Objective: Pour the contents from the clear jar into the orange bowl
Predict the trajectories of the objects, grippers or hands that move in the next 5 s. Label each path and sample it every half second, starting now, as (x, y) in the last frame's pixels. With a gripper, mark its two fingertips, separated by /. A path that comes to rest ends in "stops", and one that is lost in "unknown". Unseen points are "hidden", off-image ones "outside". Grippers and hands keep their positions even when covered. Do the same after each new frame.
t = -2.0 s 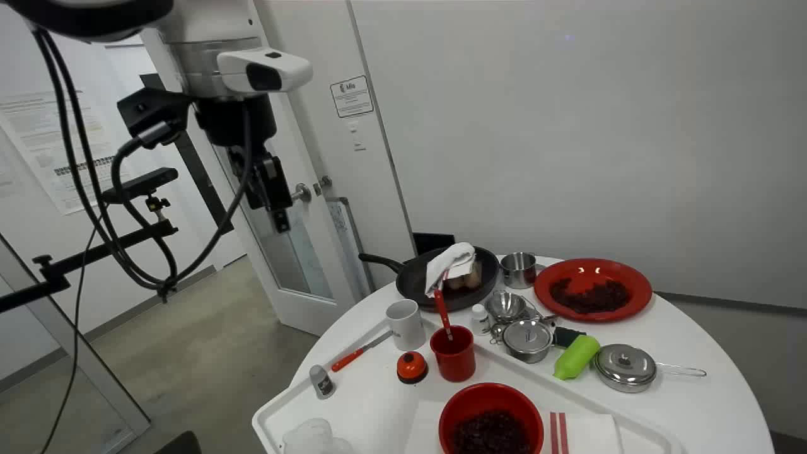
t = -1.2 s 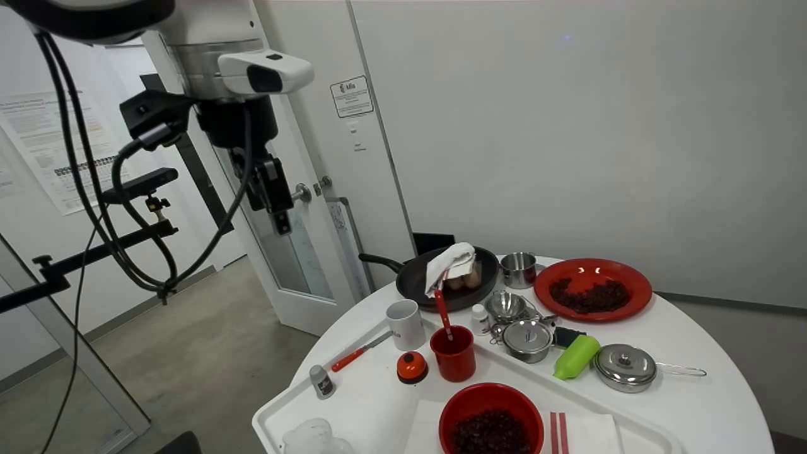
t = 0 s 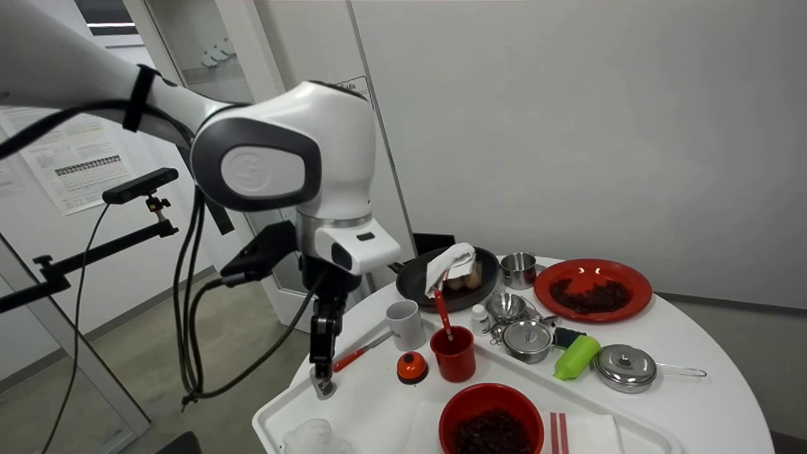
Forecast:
clear plastic measuring jar: (319, 450) (319, 450) (319, 450) (319, 450) (319, 450) (319, 450) (319, 450) (319, 451) (320, 451) (323, 451) (349, 416)
gripper: (326, 377)/(336, 335) (313, 430)/(335, 381) (313, 453)/(337, 402) (328, 446)/(343, 397) outside/(345, 406) outside/(338, 416) outside/(338, 417) outside/(341, 420) outside/(337, 438) outside/(339, 439) (365, 415)/(368, 400)

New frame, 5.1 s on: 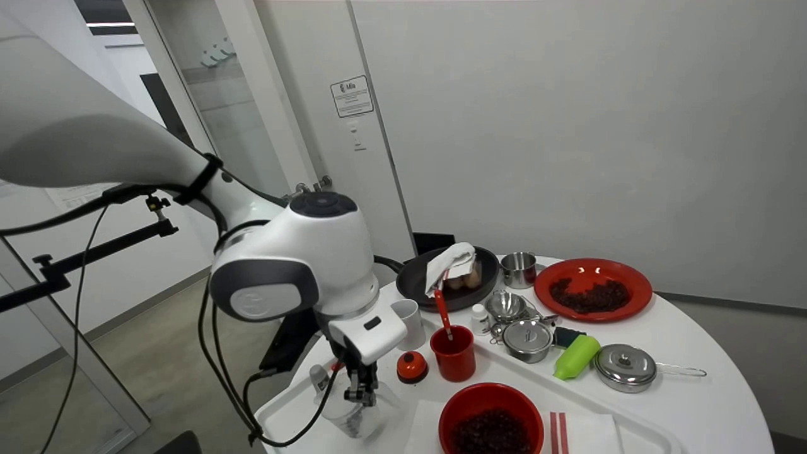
clear plastic measuring jar: (353, 411) (386, 376) (423, 359) (467, 369) (510, 378) (525, 376) (508, 361) (496, 344) (506, 325) (522, 309) (518, 287)
gripper: (370, 406)/(372, 392) (408, 359)/(406, 347) (443, 325)/(438, 316) (496, 338)/(490, 329) (547, 369)/(542, 357) (548, 329)/(544, 323) (517, 313)/(518, 313) (487, 299)/(491, 302) (493, 283)/(498, 288) (508, 264)/(514, 270) (496, 246)/(505, 254)

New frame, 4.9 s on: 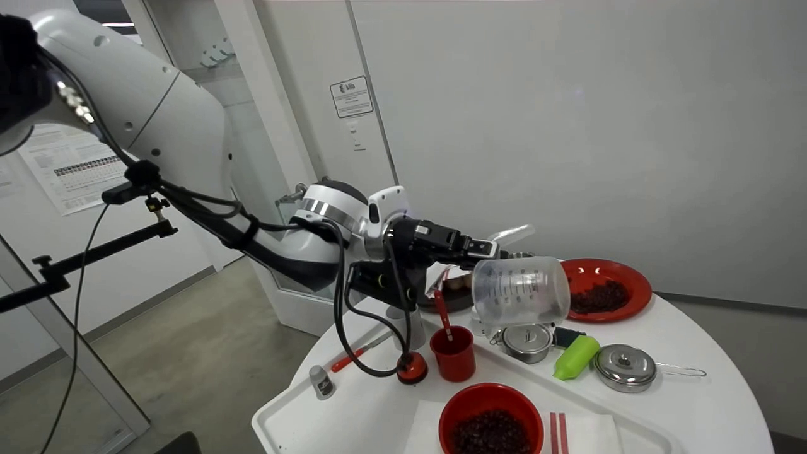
clear plastic measuring jar: (520, 289) (515, 281) (518, 281) (517, 320) (512, 354) (476, 354) (423, 357) (364, 375) (329, 381) (345, 404) (360, 424)
gripper: (499, 247)/(508, 255) (494, 242)/(504, 250) (496, 242)/(506, 250) (500, 267)/(508, 276) (510, 310)/(513, 318) (487, 308)/(484, 312) (443, 322)/(437, 321) (386, 351)/(380, 346) (352, 369)/(349, 359) (373, 395)/(371, 384) (387, 416)/(386, 404)

